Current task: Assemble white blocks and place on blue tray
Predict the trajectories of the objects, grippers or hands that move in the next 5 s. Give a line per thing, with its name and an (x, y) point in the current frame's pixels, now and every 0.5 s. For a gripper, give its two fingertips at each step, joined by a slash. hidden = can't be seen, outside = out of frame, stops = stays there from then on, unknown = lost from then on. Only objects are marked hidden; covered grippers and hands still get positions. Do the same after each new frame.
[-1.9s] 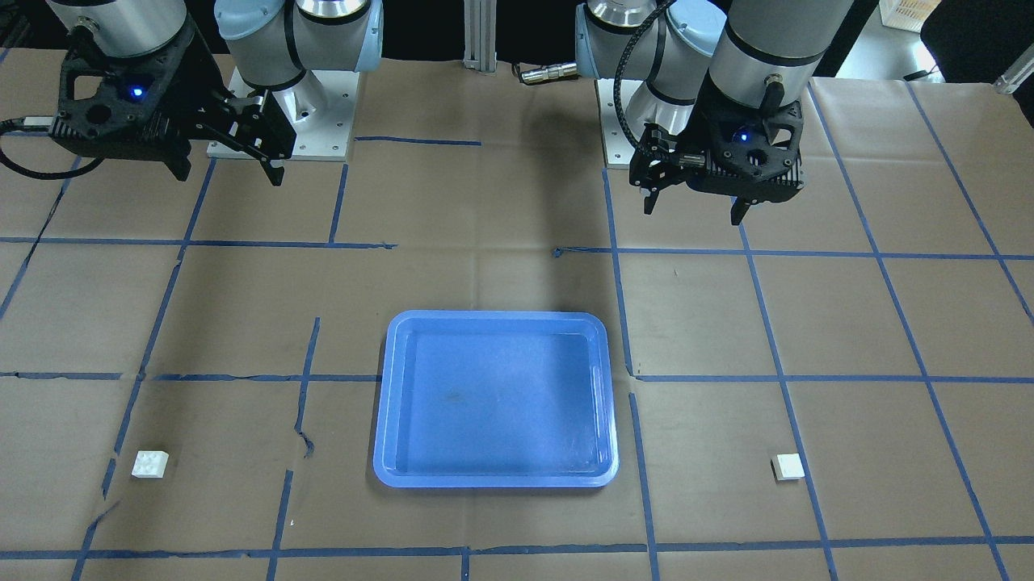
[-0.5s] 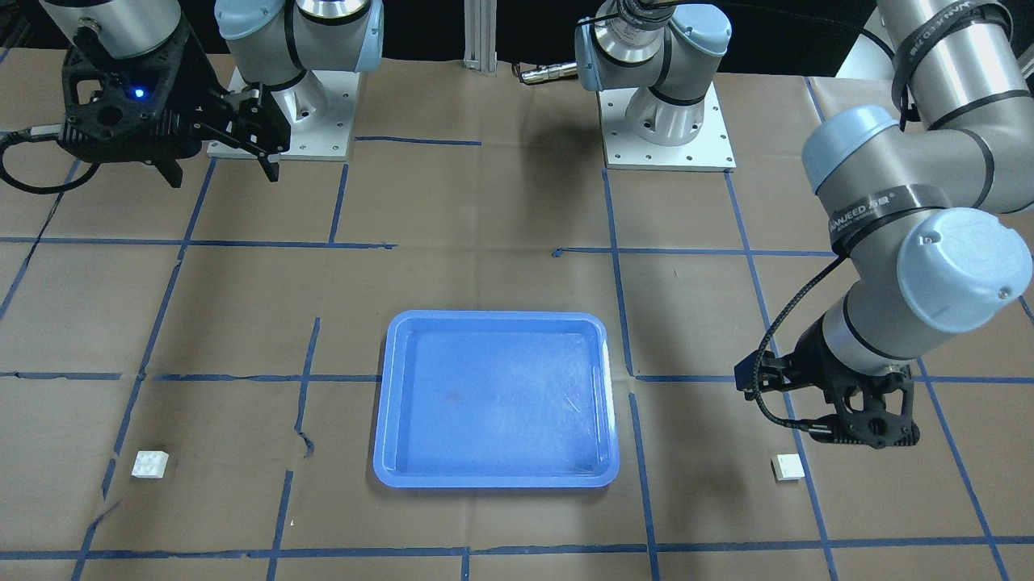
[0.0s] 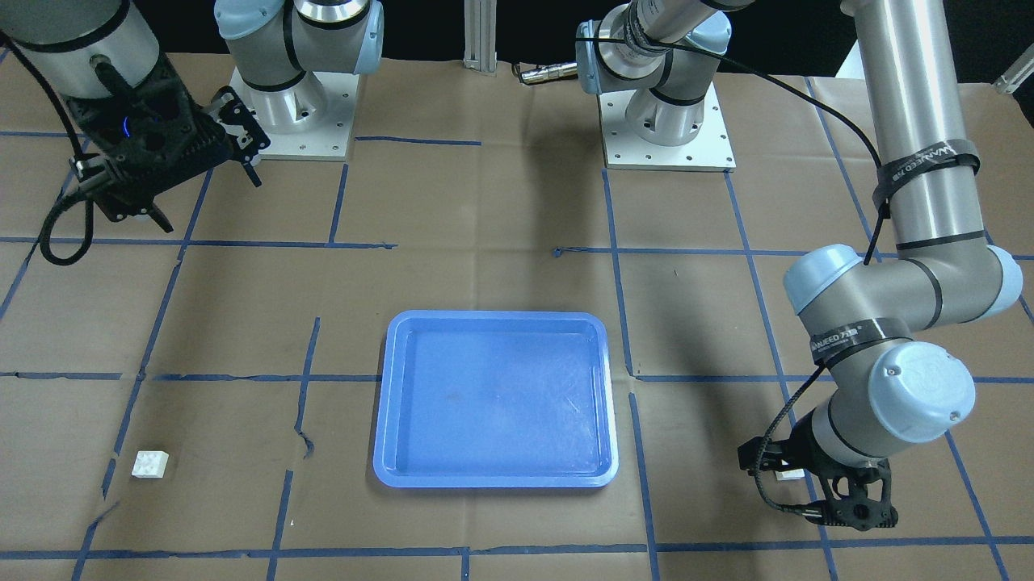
small white block: (787, 466) (788, 467) (790, 468) (774, 461) (757, 454) (697, 431) (590, 391) (522, 369) (516, 376) (509, 382) (504, 387)
small white block: (149, 465) (149, 465) (149, 465) (149, 465) (149, 465) (149, 465) (149, 465) (149, 455) (149, 431) (149, 407) (164, 380)
robot's left gripper: (815, 470)/(750, 467) (825, 472)/(763, 469) (821, 464)/(765, 462) (811, 465)/(771, 464) (801, 466)/(778, 464) (683, 424)/(659, 415) (561, 380)/(543, 365) (527, 373)/(520, 353) (511, 379)/(510, 358) (506, 396)/(505, 375) (507, 406)/(503, 367)
robot's right gripper: (251, 183)/(170, 225) (138, 235)/(93, 307) (61, 314)/(39, 389) (87, 380)/(60, 451) (127, 412)/(104, 478) (148, 430)/(124, 494) (154, 434)/(131, 495) (158, 446)/(144, 485) (154, 453)/(145, 478) (136, 435)/(127, 460) (172, 366)/(165, 389)

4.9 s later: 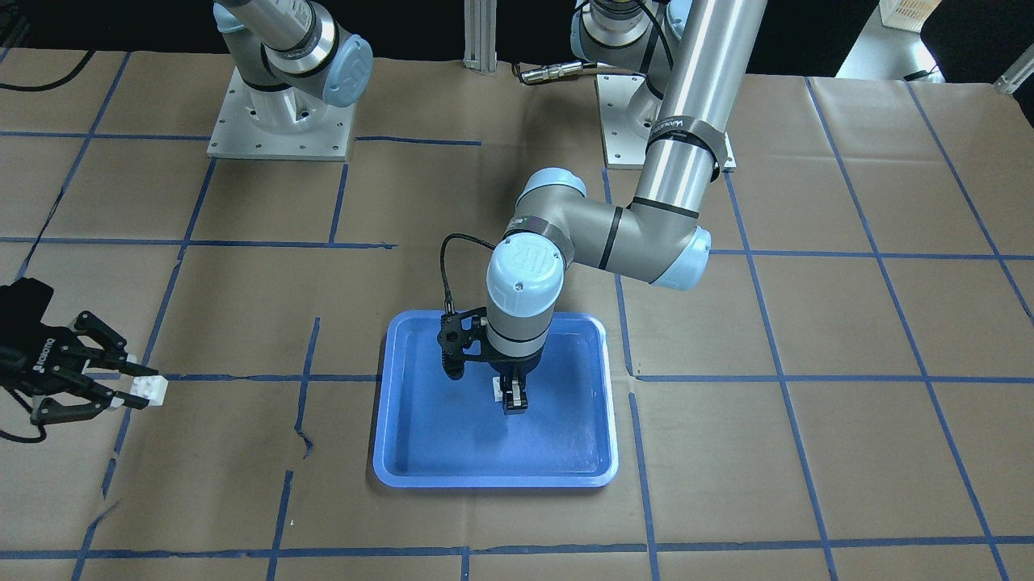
small white block: (149, 389) (206, 356) (271, 365) (330, 373) (385, 380) (439, 387) (472, 390) (477, 390) (481, 389) stops
robot's left gripper: (507, 403)/(504, 371) (521, 402)/(512, 346) (568, 328)/(551, 265) (607, 242)/(582, 180) (678, 213)/(620, 164) (746, 187)/(665, 167) (778, 180)/(693, 171) stops
robot's right gripper: (157, 381)/(148, 406) (213, 345)/(208, 369) (272, 352)/(269, 375) (352, 365)/(349, 387) (431, 376)/(428, 397) (465, 384)/(462, 405) (479, 381)/(477, 401) (483, 381)/(480, 402) (487, 380)/(485, 400) stops

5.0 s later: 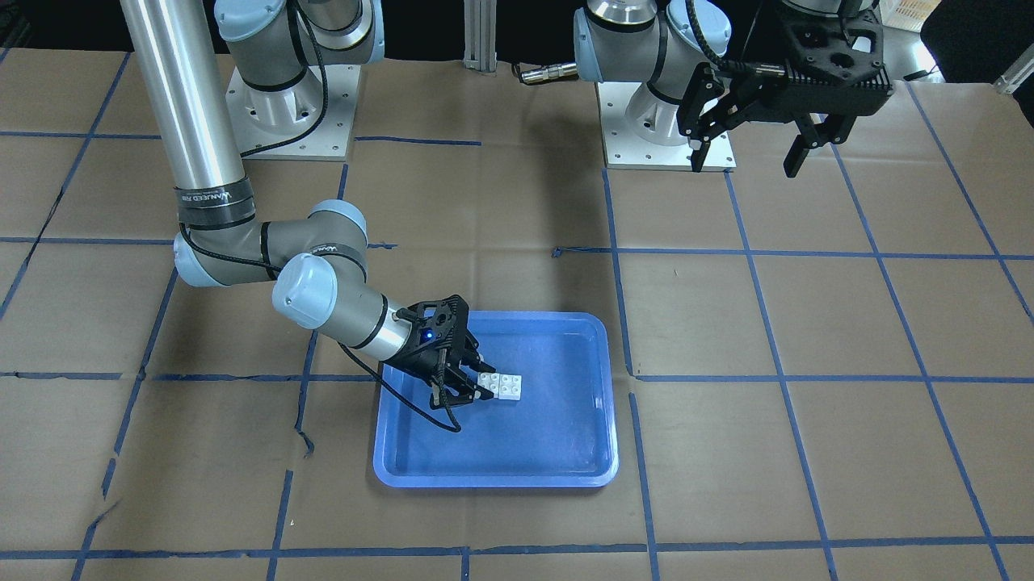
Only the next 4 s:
robot's left gripper: (782, 175)/(697, 169) (782, 175)/(697, 169) (780, 176)/(695, 170) (776, 175)/(692, 169) (770, 158)/(687, 152) (766, 167)/(683, 159) (764, 167)/(682, 160) (752, 174)/(670, 171) (751, 177)/(668, 175)
robot's right gripper: (493, 375)/(491, 395) (492, 374)/(490, 394) (493, 375)/(491, 396) (493, 372)/(491, 398) (493, 371)/(490, 400) (471, 365)/(450, 419) (421, 345)/(375, 390) (352, 297)/(285, 319) (307, 214)/(229, 218)

